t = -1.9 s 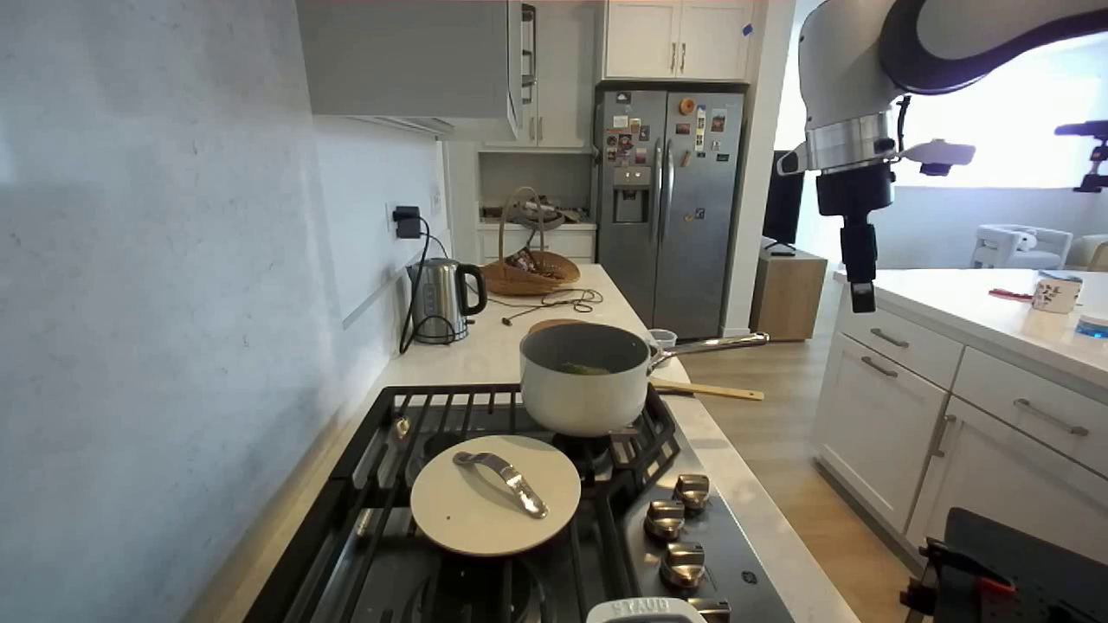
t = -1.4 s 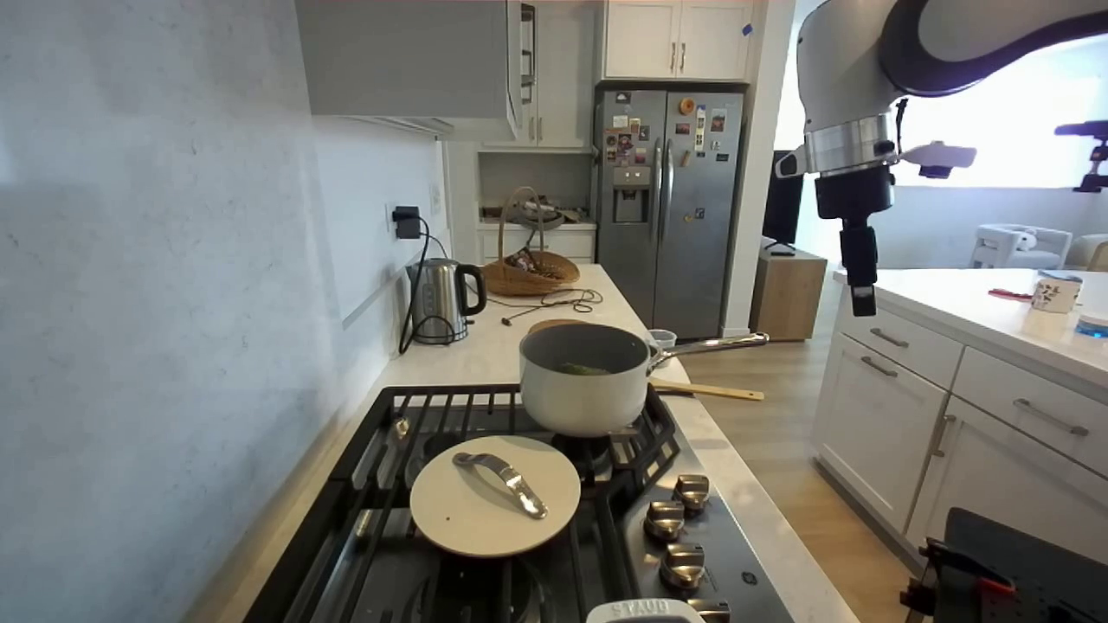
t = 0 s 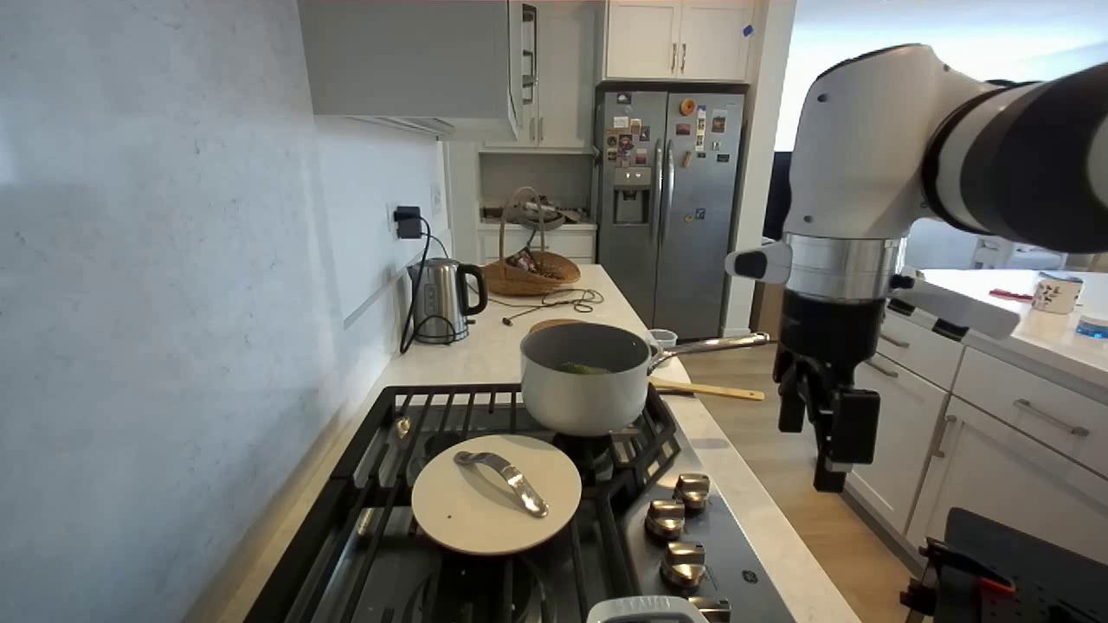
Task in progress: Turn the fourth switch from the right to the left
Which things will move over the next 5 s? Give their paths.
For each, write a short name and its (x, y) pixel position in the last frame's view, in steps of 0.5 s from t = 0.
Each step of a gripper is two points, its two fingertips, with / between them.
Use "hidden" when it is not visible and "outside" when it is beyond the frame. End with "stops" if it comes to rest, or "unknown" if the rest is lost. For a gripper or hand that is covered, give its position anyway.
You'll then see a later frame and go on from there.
gripper: (789, 431)/(825, 485) (764, 480)/(805, 548) (745, 513)/(790, 590) (721, 535)/(760, 616) (706, 555)/outside (703, 578)/outside (688, 578)/outside (690, 601)/(696, 620) stops

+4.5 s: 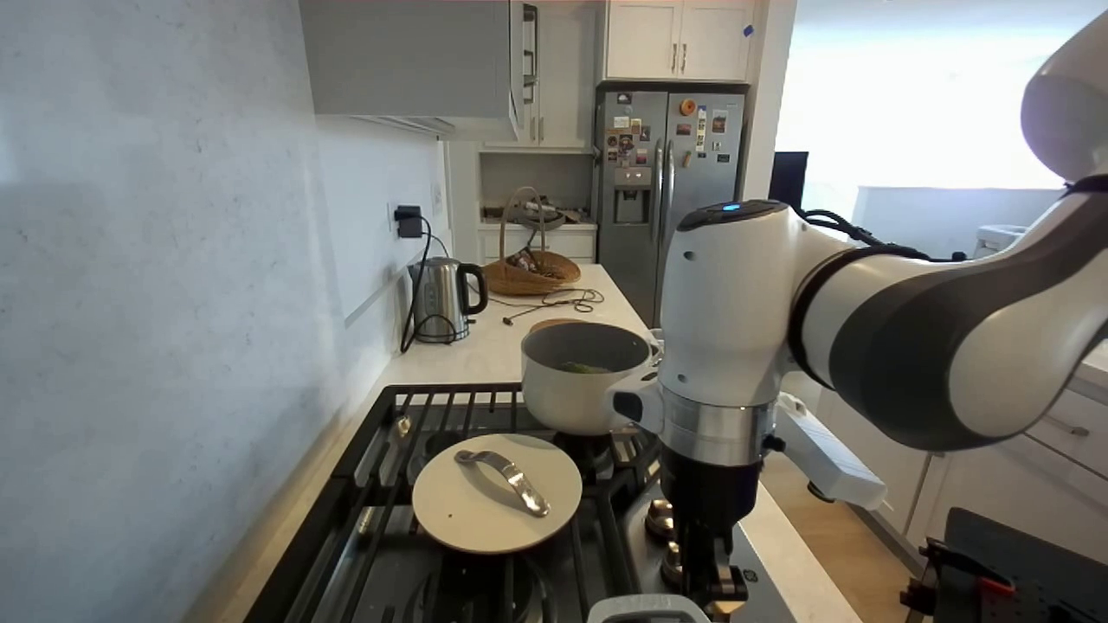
gripper: (691, 602)/(696, 621) (691, 604)/(697, 621) (691, 606)/outside (690, 608)/outside (691, 609)/outside (691, 611)/outside (692, 615)/outside (694, 617)/outside (696, 620)/outside stops

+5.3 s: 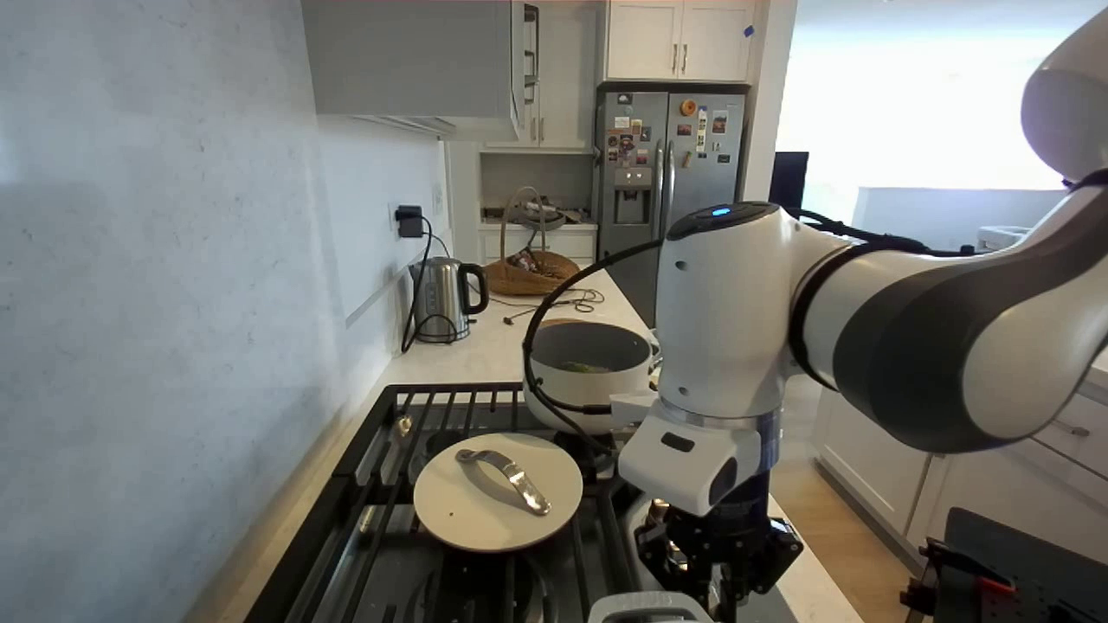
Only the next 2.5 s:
gripper: outside/(723, 621) (699, 612)/(745, 606) (748, 557)/(828, 528) (781, 539)/(860, 505) (761, 483)/(849, 458) (756, 419)/(861, 416)

